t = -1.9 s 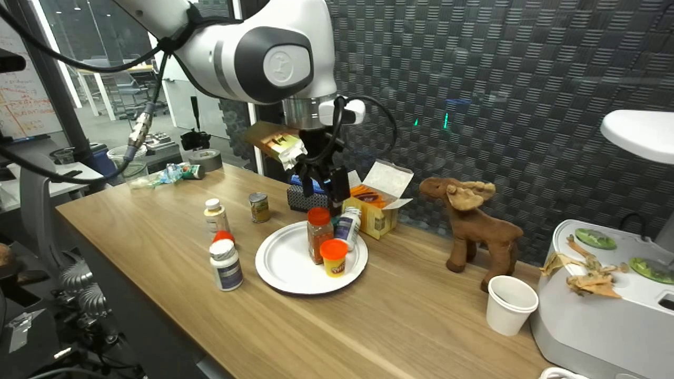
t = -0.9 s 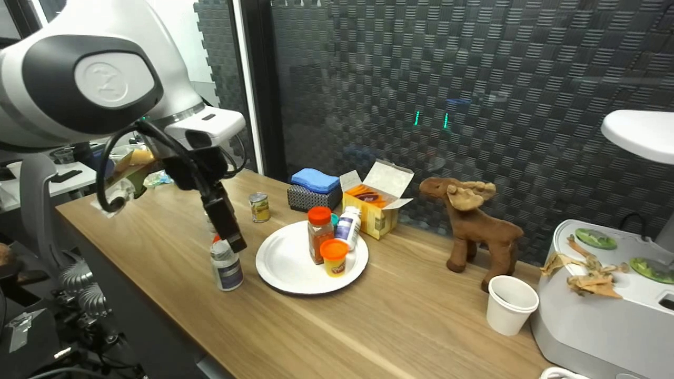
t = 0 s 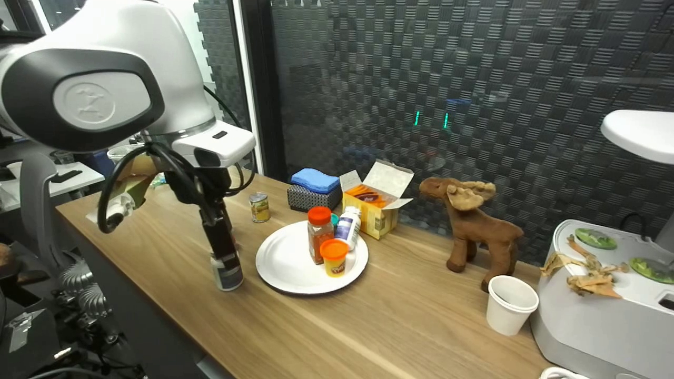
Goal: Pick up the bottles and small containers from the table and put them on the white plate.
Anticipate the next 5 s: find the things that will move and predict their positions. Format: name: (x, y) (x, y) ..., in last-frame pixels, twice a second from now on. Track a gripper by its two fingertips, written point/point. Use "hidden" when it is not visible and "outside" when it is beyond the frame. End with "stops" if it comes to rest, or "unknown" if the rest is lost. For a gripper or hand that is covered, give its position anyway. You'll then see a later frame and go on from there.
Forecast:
white pill bottle with dark blue label: (226, 265) (226, 265) (225, 263) (225, 266) (225, 266) (227, 262) (244, 238) (266, 228) (283, 240) (300, 251) (300, 256)
gripper: (233, 265)/(225, 234) (237, 266)/(226, 238) (237, 263)/(224, 236) (237, 254)/(222, 229) (234, 259)/(221, 237) (232, 257)/(225, 244) (248, 228)/(241, 217) (272, 222)/(264, 211) (300, 235)/(290, 224) (310, 245)/(297, 233) (311, 249)/(297, 236)

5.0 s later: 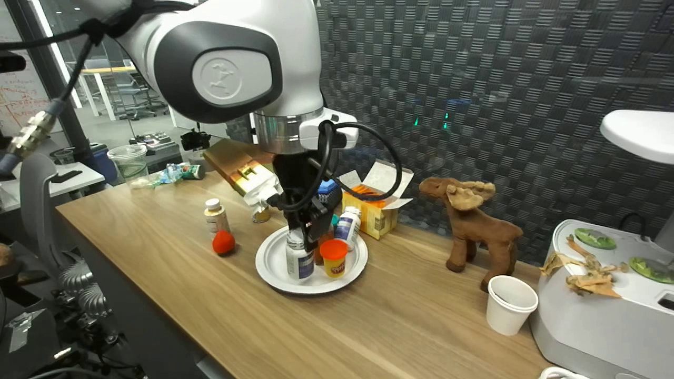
gripper: (311, 249)/(297, 236) (312, 254)/(298, 241) (316, 255)/(300, 241) (325, 245)/(295, 223) (296, 214)/(269, 197) (233, 196)/(211, 184) (214, 196)/(194, 185) (234, 201)/(215, 188) (238, 207)/(219, 194) (229, 209)/(210, 196) (228, 206)/(208, 194)

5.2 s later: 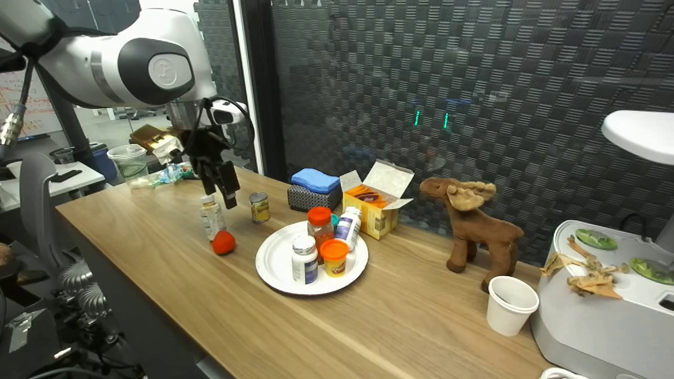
white pill bottle with yellowish label: (213, 218) (208, 221) (206, 222) (206, 222) (206, 222) (206, 216) (206, 208) (233, 205) (270, 203) (284, 218) (287, 236)
gripper: (232, 206)/(212, 194) (241, 207)/(222, 194) (237, 206)/(217, 193) (223, 209)/(206, 197) (218, 216)/(203, 204) (211, 216)/(203, 210) (207, 209)/(200, 203) (232, 180)/(225, 176) (276, 188)/(270, 182) (287, 208)/(280, 201) (294, 229)/(286, 220)

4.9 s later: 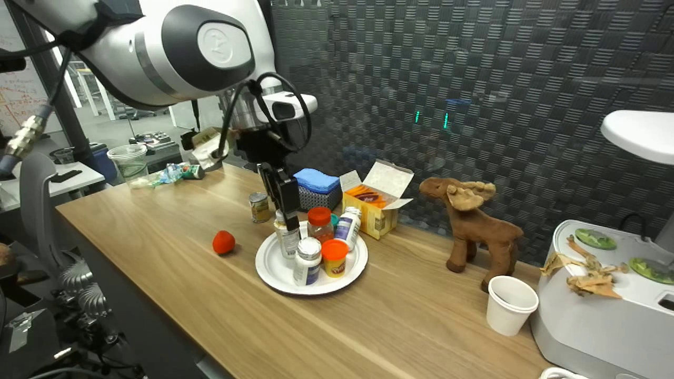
gripper: (294, 227)/(286, 219) (291, 235)/(282, 226) (292, 240)/(283, 230) (295, 239)/(283, 228) (294, 240)/(273, 222) (285, 209)/(261, 200) (255, 197)/(230, 193) (252, 198)/(222, 195) (266, 195)/(234, 192) (282, 198)/(248, 194) (281, 200)/(246, 194)

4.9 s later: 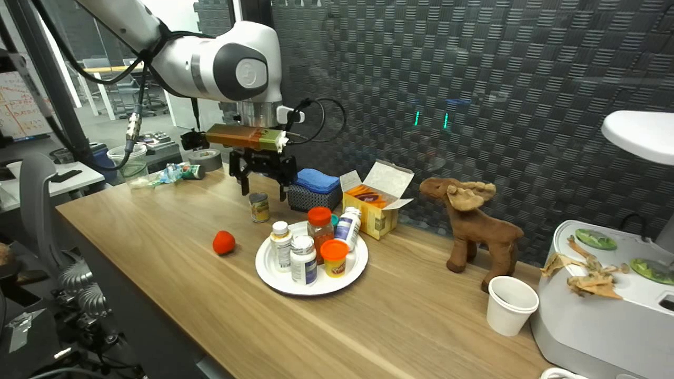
small tin can with yellow label: (259, 207) (259, 207) (259, 207) (259, 207) (259, 207) (259, 207) (259, 207) (258, 207) (256, 202) (274, 196) (282, 214)
gripper: (282, 200)/(248, 195) (278, 201)/(244, 195) (278, 202)/(243, 196) (269, 207)/(235, 201) (268, 202)/(233, 199) (280, 198)/(246, 196) (279, 202)/(248, 201) (269, 204)/(254, 203) (266, 198)/(253, 197) (282, 192)/(270, 190) (294, 214)/(282, 211)

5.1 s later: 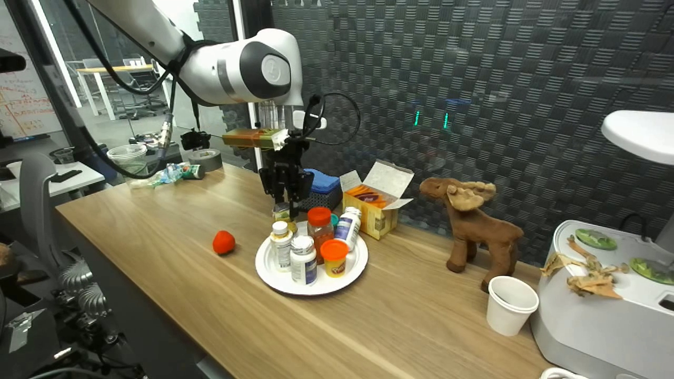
small tin can with yellow label: (284, 219) (288, 219) (296, 222) (300, 227) stops
gripper: (295, 217)/(282, 214) (299, 216)/(287, 213) (305, 219)/(294, 216) (314, 216)/(287, 210) (310, 201)/(282, 200) (279, 181)/(252, 185) (253, 211)/(227, 208) (238, 218)/(215, 212) (240, 213)/(218, 204) (239, 225)/(217, 212) (233, 237)/(208, 222)

